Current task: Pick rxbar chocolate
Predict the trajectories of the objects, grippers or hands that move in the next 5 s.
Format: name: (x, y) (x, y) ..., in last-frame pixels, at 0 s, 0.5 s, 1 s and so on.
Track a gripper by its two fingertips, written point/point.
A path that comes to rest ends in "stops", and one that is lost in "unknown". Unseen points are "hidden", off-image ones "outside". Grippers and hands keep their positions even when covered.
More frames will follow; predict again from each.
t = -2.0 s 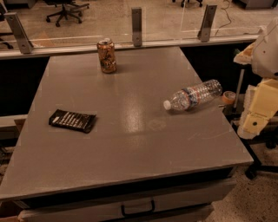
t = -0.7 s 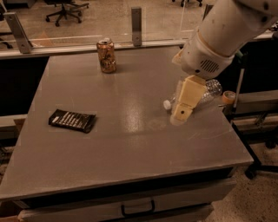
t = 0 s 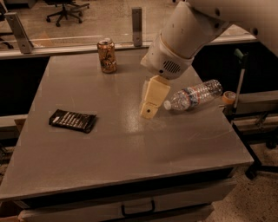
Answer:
black chocolate RXBAR: (73, 121) (73, 121) (73, 121) (73, 121) (73, 121) (73, 120) (76, 114) (77, 112) stops
robot gripper: (145, 119)/(142, 62) (120, 124)/(124, 70) (96, 129)/(105, 78) (83, 132)/(96, 86) (69, 135)/(87, 95) (69, 128)/(83, 102) (71, 120)/(79, 107) (73, 117)/(80, 106) (74, 115)/(80, 105) stops

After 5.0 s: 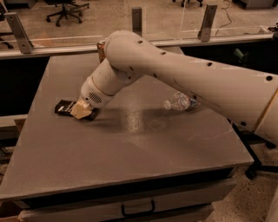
robot gripper: (74, 115)/(80, 105) (74, 115)/(80, 105) (73, 115)/(80, 105) (67, 129)/(84, 95) (66, 130)/(86, 85) (70, 125)/(88, 81) (75, 123)/(91, 82) (77, 122)/(91, 85) (77, 120)/(88, 91) (76, 118)/(86, 96) (77, 114)/(85, 98)

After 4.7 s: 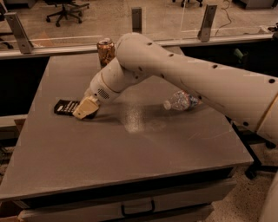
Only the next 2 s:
black chocolate RXBAR: (76, 109) (76, 107) (75, 94) (74, 76) (73, 57)
robot gripper: (76, 116)/(86, 97) (78, 113)/(84, 98) (79, 100)/(85, 86) (81, 84)/(86, 66) (82, 67)/(87, 47)

